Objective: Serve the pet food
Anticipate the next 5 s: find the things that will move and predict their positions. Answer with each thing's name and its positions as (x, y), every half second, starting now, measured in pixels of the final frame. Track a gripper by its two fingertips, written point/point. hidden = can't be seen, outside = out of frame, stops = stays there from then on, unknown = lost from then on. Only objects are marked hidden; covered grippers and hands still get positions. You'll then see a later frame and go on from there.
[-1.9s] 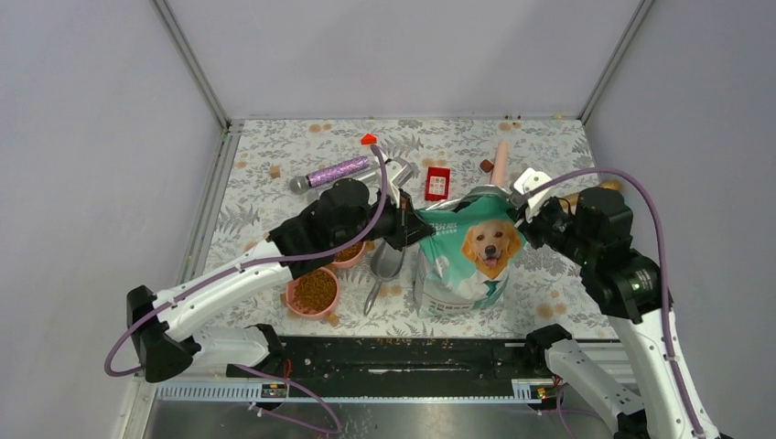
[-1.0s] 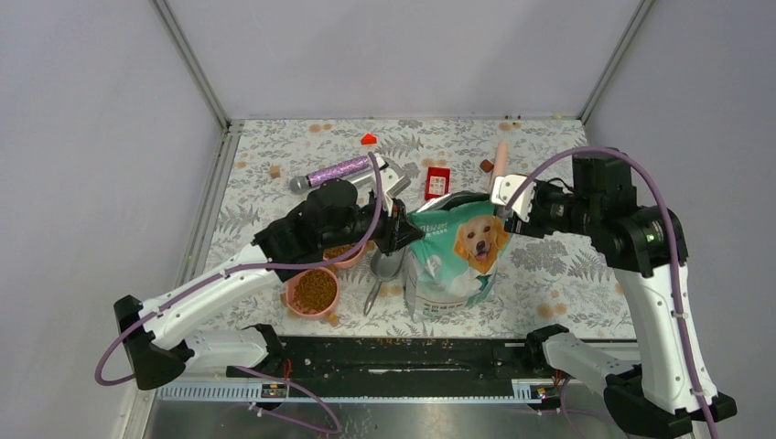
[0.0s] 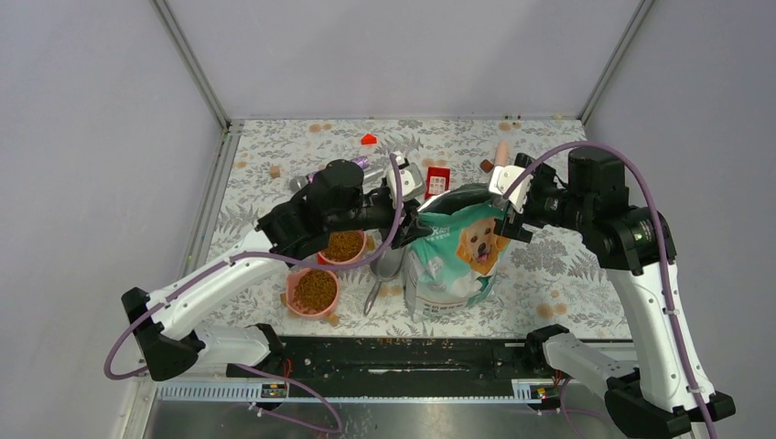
teal dog food bag: (456, 247) (455, 249) (456, 257) (451, 265) (449, 266) (447, 266) (443, 266) (442, 266) stops
robot's left gripper: (424, 210)/(432, 229) (427, 222)/(429, 232) (419, 225)/(419, 226) (411, 229)/(411, 230) (409, 232)/(409, 232) (408, 236)/(408, 236) (404, 240)/(404, 240) (403, 241)/(403, 241) (401, 245)/(401, 245) (400, 246)/(400, 246) (399, 251)/(399, 252)
robot's right gripper: (496, 218)/(508, 177) (497, 219)/(500, 194) (504, 207)/(504, 207) (505, 226)/(505, 226) (496, 240)/(495, 219) (492, 228)/(492, 228) (487, 241)/(485, 215) (470, 219)/(470, 219) (469, 243)/(465, 211) (457, 228)/(457, 228) (451, 246)/(445, 215)

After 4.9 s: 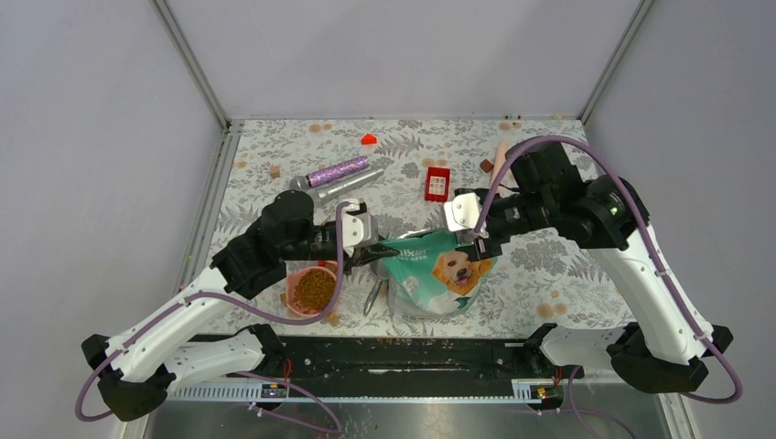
robot's left gripper: (399, 250)/(399, 251) (400, 252)/(400, 252) (400, 252)/(400, 252) (399, 234)/(401, 251) (402, 239)/(402, 240) (400, 239)/(400, 240) (401, 239)/(401, 239) (403, 234)/(403, 235) (406, 213)/(413, 247) (350, 135)/(389, 157) (242, 173)/(274, 150)
robot's right gripper: (455, 248)/(448, 217) (441, 236)/(441, 236) (424, 246)/(419, 228) (417, 238)/(417, 238) (418, 236)/(418, 236) (408, 242)/(406, 233) (402, 238)/(402, 238) (408, 235)/(408, 235) (446, 255)/(441, 206) (470, 162)/(506, 123) (566, 140)/(598, 159)

